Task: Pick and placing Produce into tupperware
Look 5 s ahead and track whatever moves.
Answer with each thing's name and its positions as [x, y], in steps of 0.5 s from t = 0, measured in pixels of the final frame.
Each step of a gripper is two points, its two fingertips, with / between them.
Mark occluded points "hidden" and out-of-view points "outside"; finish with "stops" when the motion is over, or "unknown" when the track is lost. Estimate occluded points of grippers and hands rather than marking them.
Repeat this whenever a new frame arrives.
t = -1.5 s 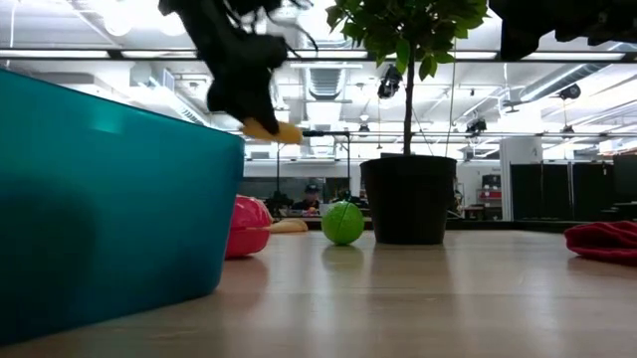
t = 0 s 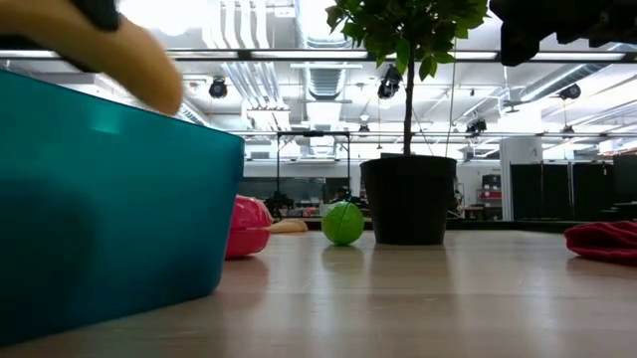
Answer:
robot's left gripper: [87, 19]/outside outside outside [67, 71]/[57, 8] [224, 21]/[239, 4] [256, 49]/[279, 38] [296, 34]/[315, 28] [301, 65]/[324, 58] [303, 105]/[341, 88] [327, 151]/[365, 136] [332, 167]/[372, 152]
robot's right gripper: outside/[490, 5] outside/[491, 5] outside/[491, 5] outside/[490, 2] outside outside outside [503, 6]/[491, 16] [508, 4]/[488, 20] [508, 11]/[488, 27] [509, 12]/[488, 29]

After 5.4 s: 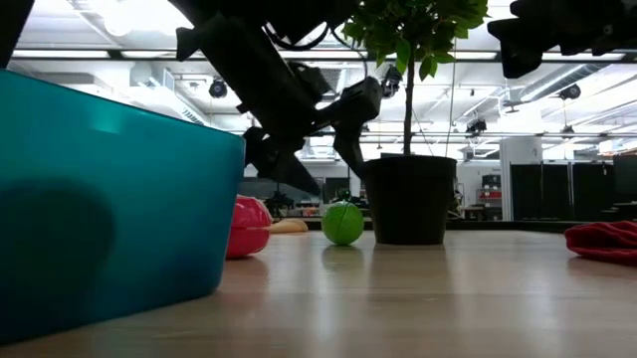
green toy fruit: [342, 223] [342, 223] [343, 222] [346, 222] [348, 222] [348, 222] [347, 223] [347, 223] [348, 223] [332, 223] [324, 223]
robot's left gripper: [325, 173]/[365, 156] [316, 181]/[358, 162] [314, 195]/[357, 177] [329, 209]/[373, 191] [342, 174]/[368, 181] [338, 169]/[355, 184] [338, 180]/[353, 194] [349, 182]/[364, 191] [348, 191]/[362, 197] [344, 197]/[359, 203] [341, 200]/[356, 206]
robot's right gripper: [508, 13]/[488, 29] [508, 15]/[489, 30] [510, 21]/[490, 36] [510, 22]/[490, 37] [510, 26]/[490, 41] [509, 20]/[488, 33] outside/[487, 9] [501, 1]/[485, 12] stops

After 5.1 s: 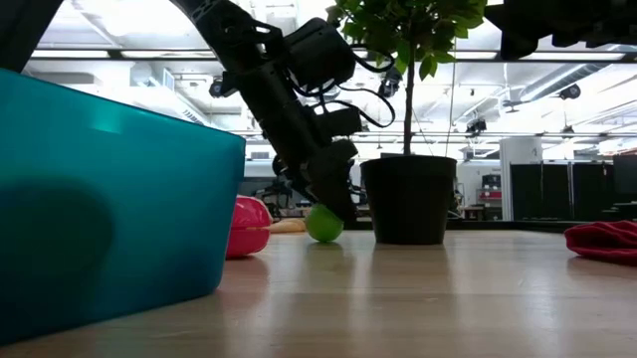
robot's left gripper: [340, 199]/[356, 204] [334, 177]/[357, 174] [308, 187]/[343, 175] [309, 193]/[346, 178] [306, 205]/[345, 190] [309, 212]/[348, 198] [310, 211]/[348, 198] [318, 208]/[355, 195] [317, 211]/[353, 200] [318, 211]/[350, 202] [324, 209]/[347, 203]

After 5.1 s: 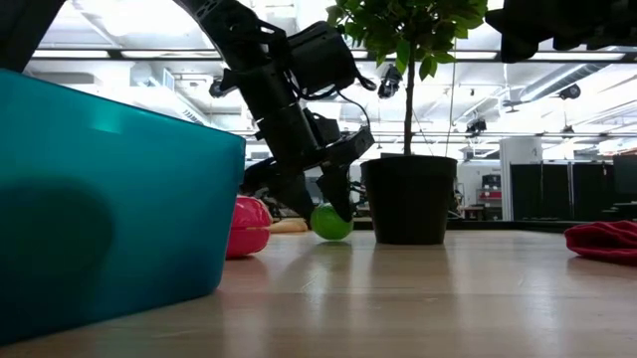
green toy fruit: [331, 222] [321, 209] [303, 110] [230, 37] [75, 2] [35, 80] hidden hidden hidden hidden hidden
robot's left gripper: [324, 208]/[347, 203] [315, 197]/[337, 193] [311, 96]/[334, 78] [255, 13]/outside outside outside outside outside [119, 40]/outside [219, 70]/[212, 41] [237, 123]/[204, 115]
robot's right gripper: [501, 9]/[486, 18] [501, 9]/[486, 18] [501, 7]/[486, 18] outside outside stops

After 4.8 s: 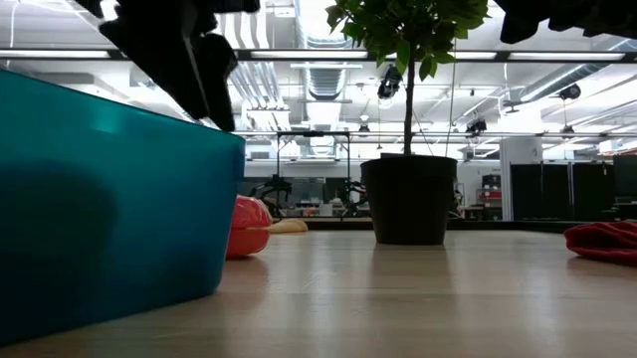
red toy fruit: [237, 227] [237, 227] [237, 227] [237, 227] [237, 227] [237, 227] [238, 228] [244, 194] [208, 132] [112, 92] [50, 105]
robot's left gripper: [232, 105]/[206, 86] [254, 141]/[222, 140] [262, 183]/[230, 190] [264, 207]/[232, 217] [263, 213]/[230, 221] [258, 214]/[235, 220] [258, 214]/[234, 220] [266, 194]/[244, 196] [228, 133]/[203, 126] [127, 87]/[85, 59] [61, 104]/[4, 72]

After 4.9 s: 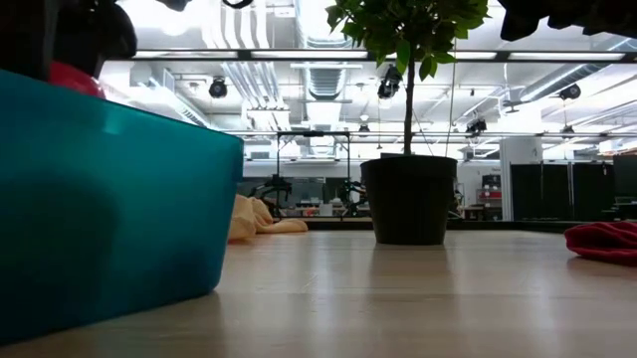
robot's left gripper: [66, 100]/[16, 70] [67, 109]/[0, 70] [288, 28]/[298, 14] outside outside outside [168, 8]/[168, 8] [165, 46]/[165, 46] [163, 81]/[163, 81] [159, 92]/[159, 92] [160, 98]/[160, 98]
robot's right gripper: outside outside outside outside outside [514, 16]/[510, 18] [501, 44]/[501, 44] [504, 44]/[504, 44] [497, 75]/[497, 75] [489, 82]/[489, 82] [496, 91]/[496, 91]

